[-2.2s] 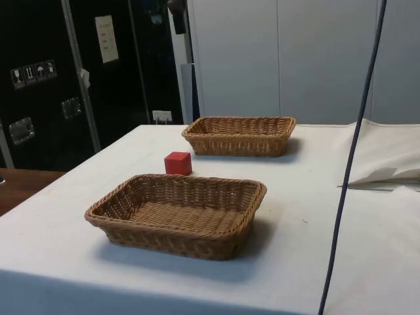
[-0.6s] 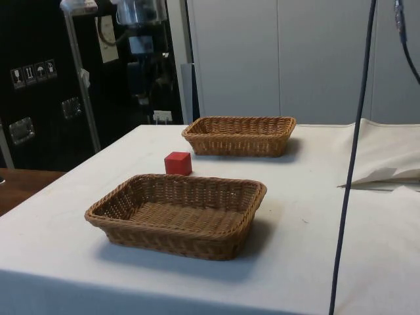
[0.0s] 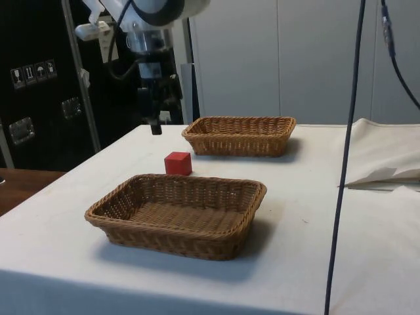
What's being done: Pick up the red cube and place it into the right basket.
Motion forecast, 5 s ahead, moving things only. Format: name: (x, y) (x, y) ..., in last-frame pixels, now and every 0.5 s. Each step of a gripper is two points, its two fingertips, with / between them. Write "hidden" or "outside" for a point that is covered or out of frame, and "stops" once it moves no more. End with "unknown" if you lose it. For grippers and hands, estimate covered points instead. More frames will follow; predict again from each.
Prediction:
red cube: (178, 164) (178, 164) (178, 164) (178, 164) (178, 164) (178, 164) (178, 164) (179, 163) (177, 148) (178, 130) (180, 117)
black two-finger gripper: (157, 134)/(176, 121) (157, 149)/(177, 136) (162, 153)/(181, 141) (166, 159)/(183, 147) (167, 165)/(185, 153) (169, 168)/(186, 156) (170, 168)/(184, 157) (171, 166)/(181, 157) (171, 151)/(180, 143) (171, 133)/(180, 126) (173, 120)/(183, 114)

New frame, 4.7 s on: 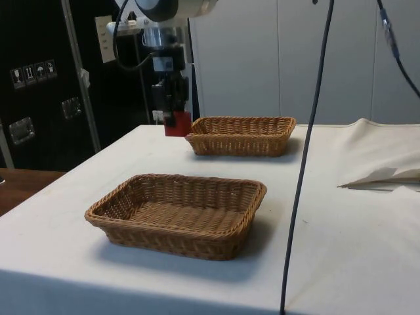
red cube: (178, 124) (183, 113) (193, 107) (204, 105) (213, 111) (220, 119) (222, 129) stops
black two-finger gripper: (171, 127)/(180, 120) (176, 116)/(186, 110) (187, 109)/(196, 104) (198, 108)/(207, 102) (207, 114)/(216, 108) (215, 121)/(223, 114) (217, 130)/(226, 123) (214, 127)/(227, 119) (208, 115)/(222, 108) (202, 106)/(216, 100) (196, 101)/(211, 96)

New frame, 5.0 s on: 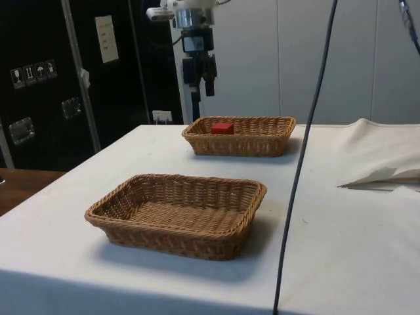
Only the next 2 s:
black two-finger gripper: (196, 101)/(211, 96) (192, 100)/(206, 94) (188, 98)/(203, 93) (190, 93)/(205, 89) (191, 85)/(206, 82)

